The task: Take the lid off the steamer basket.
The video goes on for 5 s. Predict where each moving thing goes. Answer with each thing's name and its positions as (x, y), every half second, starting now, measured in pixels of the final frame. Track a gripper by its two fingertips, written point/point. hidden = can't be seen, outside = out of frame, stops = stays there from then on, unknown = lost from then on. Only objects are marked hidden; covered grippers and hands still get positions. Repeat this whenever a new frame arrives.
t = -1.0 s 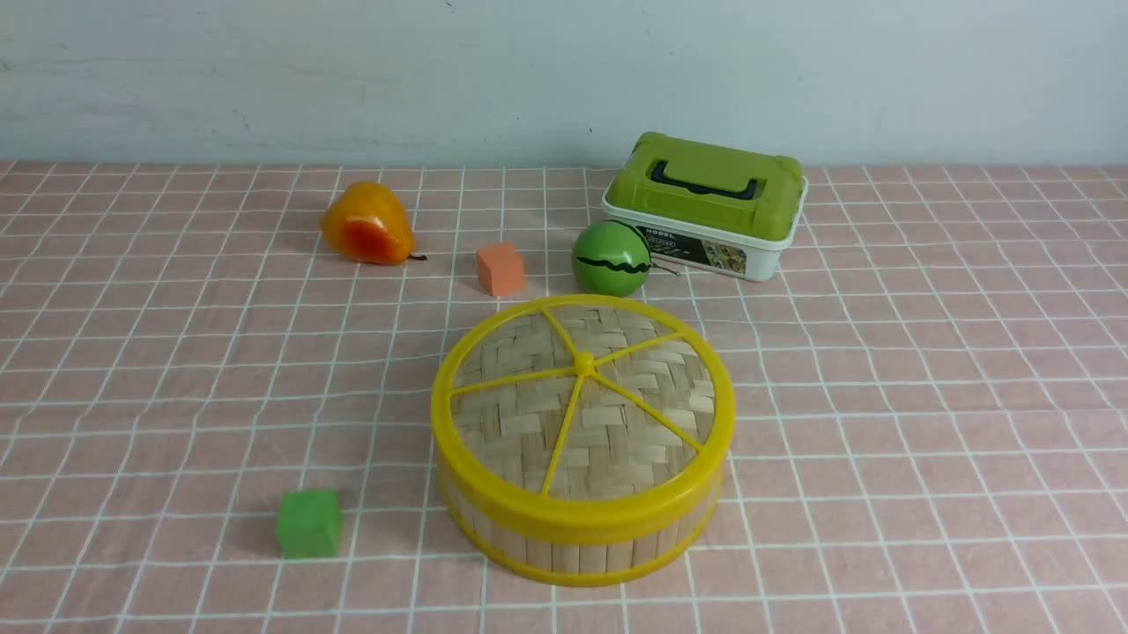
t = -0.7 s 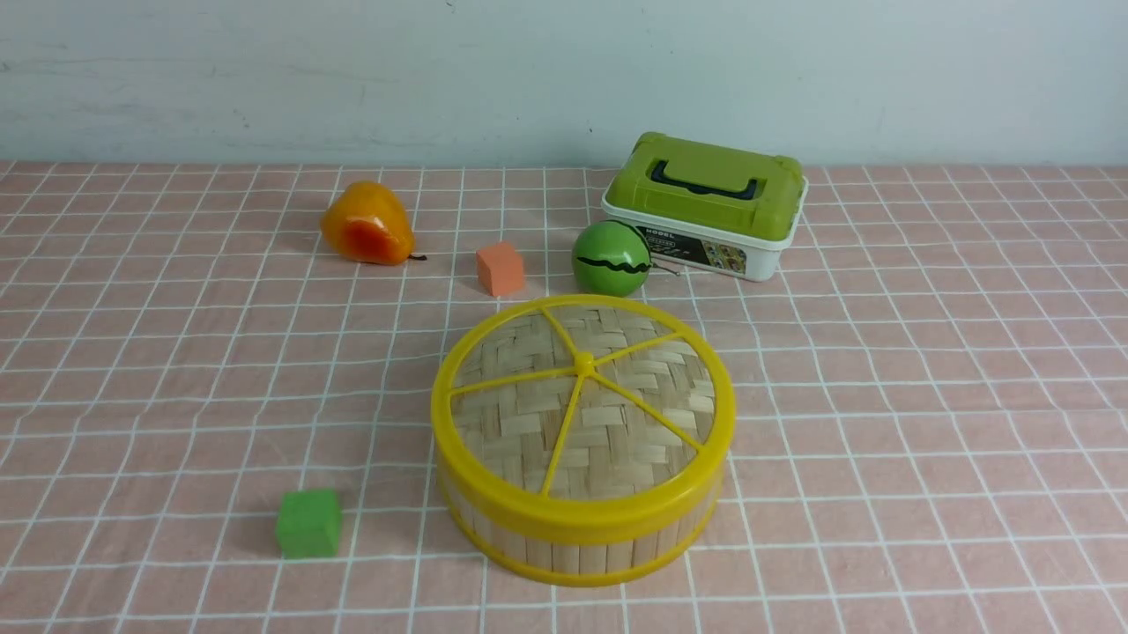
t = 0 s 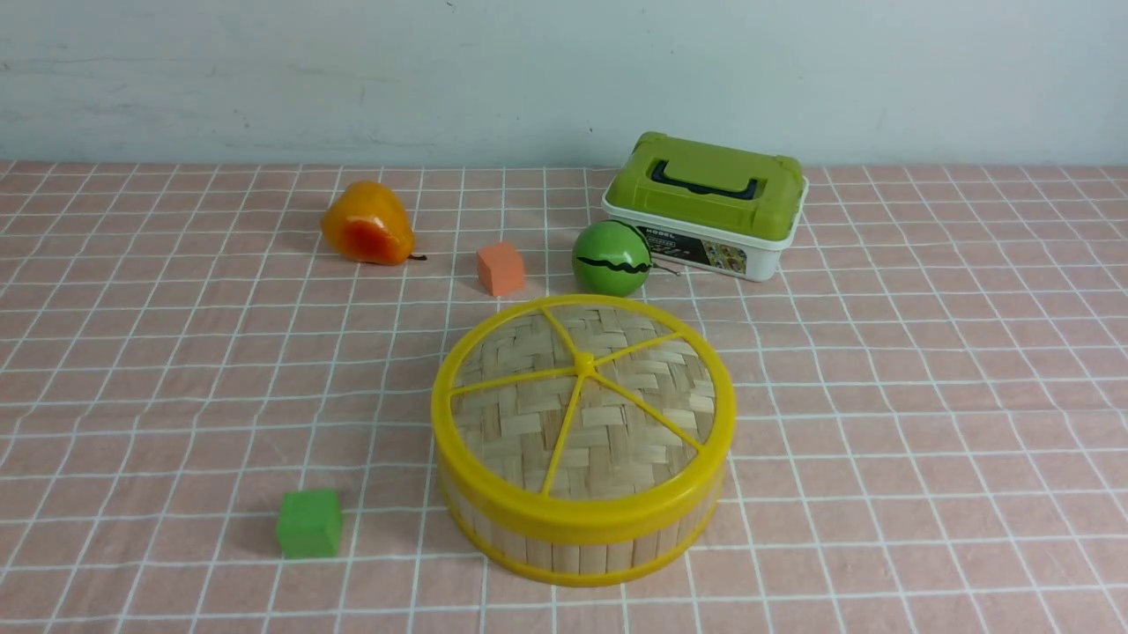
yellow-rimmed woven steamer lid: (583, 407) (583, 407) (583, 407) (583, 407) (583, 407) (583, 407) (584, 410) (658, 417) (841, 423) (946, 447) (914, 464)
robot's right gripper: outside outside outside outside (979, 361)/(980, 360) (636, 326)/(667, 302) (565, 375)/(604, 345) (576, 341)/(586, 333) (873, 206)/(886, 199) (928, 407)/(941, 403) (882, 421)/(932, 409)

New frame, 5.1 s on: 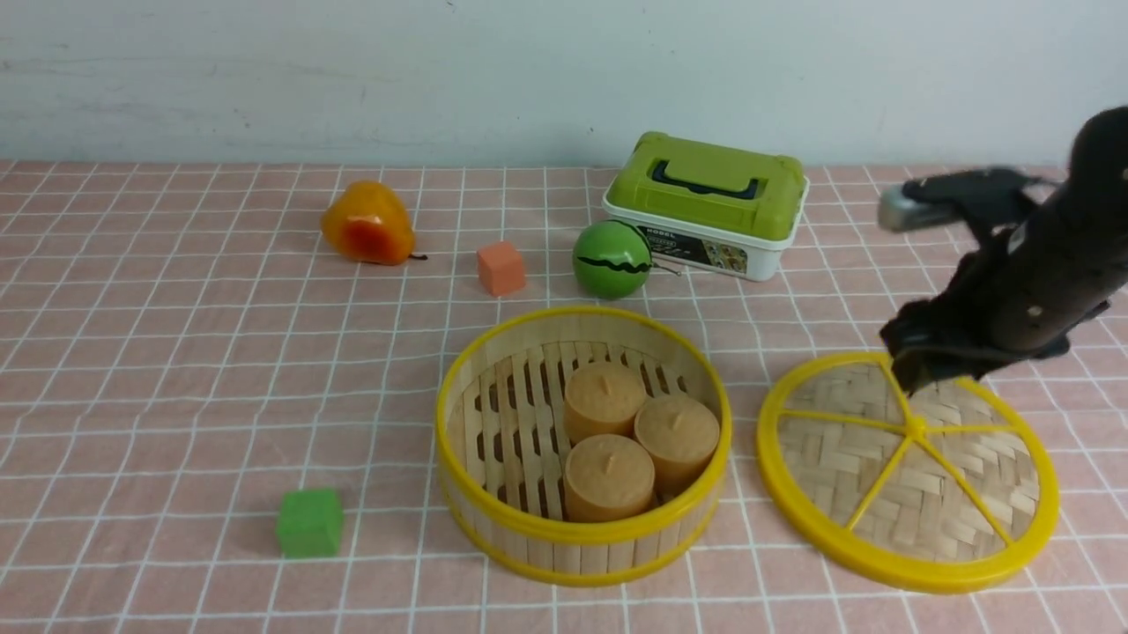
robot's right gripper: (902, 374)/(963, 361) (1124, 204)/(1126, 204) outside outside outside outside outside stops

